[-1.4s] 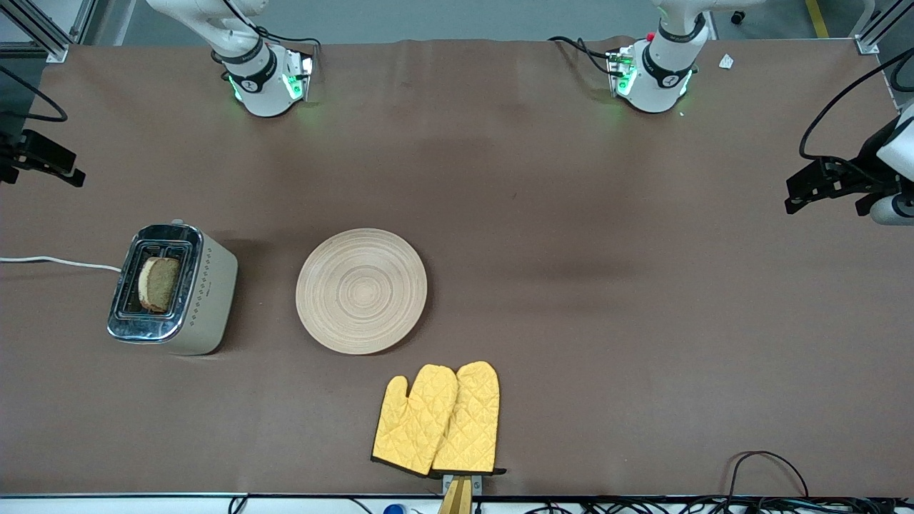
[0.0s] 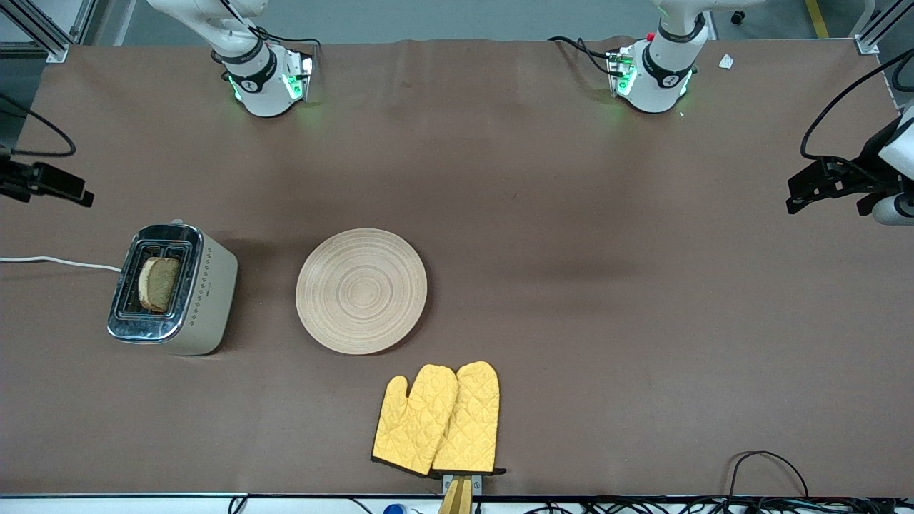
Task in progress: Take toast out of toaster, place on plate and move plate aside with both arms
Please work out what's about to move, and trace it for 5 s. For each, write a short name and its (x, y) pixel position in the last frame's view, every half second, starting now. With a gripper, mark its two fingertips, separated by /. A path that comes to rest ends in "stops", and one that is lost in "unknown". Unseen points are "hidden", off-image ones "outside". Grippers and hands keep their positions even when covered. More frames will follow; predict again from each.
slice of toast: (164, 284) (164, 284) (164, 284) (164, 284) (164, 284) (165, 284) (166, 277) (167, 256) (204, 251) (292, 268) (362, 282)
robot's right gripper: (32, 197)/(89, 202) (61, 238)/(112, 244) (100, 265)/(145, 270) (118, 263)/(158, 268) (135, 274)/(164, 277) (140, 274)/(160, 276) (151, 274)/(154, 274) (111, 247)/(114, 247) (208, 227)/(212, 227) (317, 258)/(320, 259) (352, 271)/(355, 272)

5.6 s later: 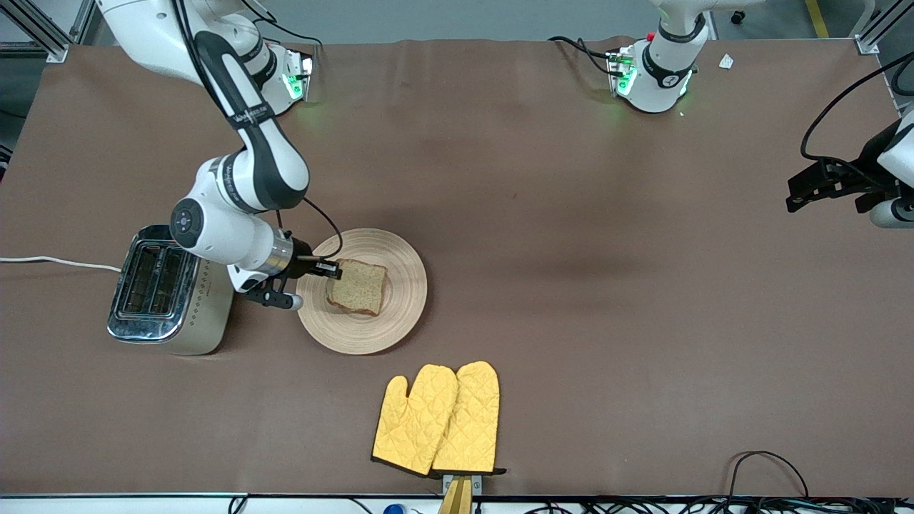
slice of toast: (357, 287) (343, 278) stops
robot's left gripper: (792, 206)/(855, 207) (791, 206)/(854, 206) (790, 205)/(854, 206) (789, 202)/(852, 202) (723, 209)/(772, 216) (586, 260)/(619, 265) (489, 281)/(516, 277) (436, 278)/(459, 274) (421, 281)/(444, 277) (405, 283)/(428, 279) (403, 281)/(416, 281)
robot's right gripper: (337, 274)/(339, 275) (318, 266)/(320, 266) (300, 263)/(317, 265) (258, 258)/(292, 259) (155, 240)/(202, 237) (54, 216)/(109, 214) (7, 171)/(71, 168) (2, 177)/(67, 175) (6, 178)/(72, 177) (14, 173)/(80, 172) (23, 162)/(86, 161)

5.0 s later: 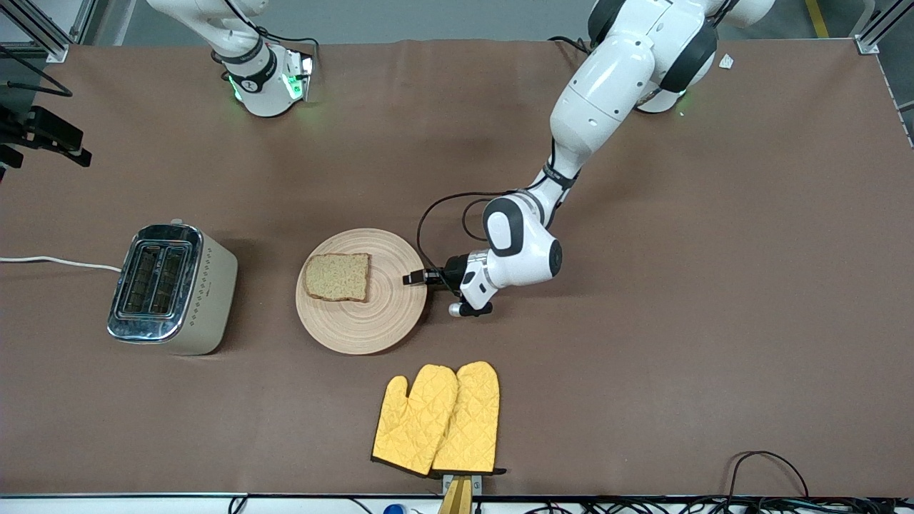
slice of toast: (337, 277) (335, 279) (354, 298) (422, 308) (547, 301) (613, 297) (631, 293) stops
round wooden plate: (361, 291) (359, 294) (379, 314) (449, 325) (575, 319) (643, 313) (660, 308) stops
robot's left gripper: (403, 281)/(416, 281) (406, 282)/(409, 283) (423, 307)/(426, 308) (487, 318)/(489, 318) (635, 320)/(636, 320) (702, 312)/(703, 313) (710, 303)/(711, 304) (722, 298)/(722, 303) (756, 286)/(767, 296) (789, 292)/(825, 307) (771, 238)/(829, 256)

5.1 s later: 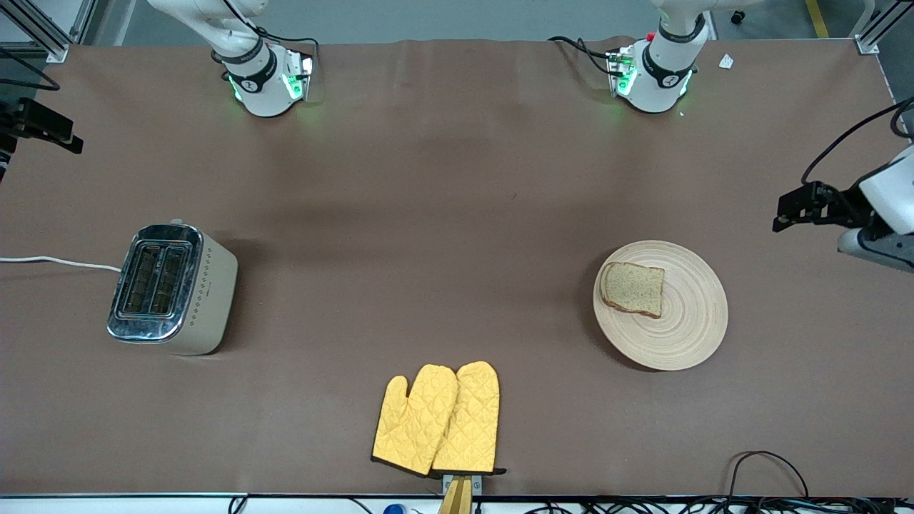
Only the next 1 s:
robot's left gripper: (776, 228)/(836, 247) (795, 193)/(861, 210) (775, 167)/(843, 170)

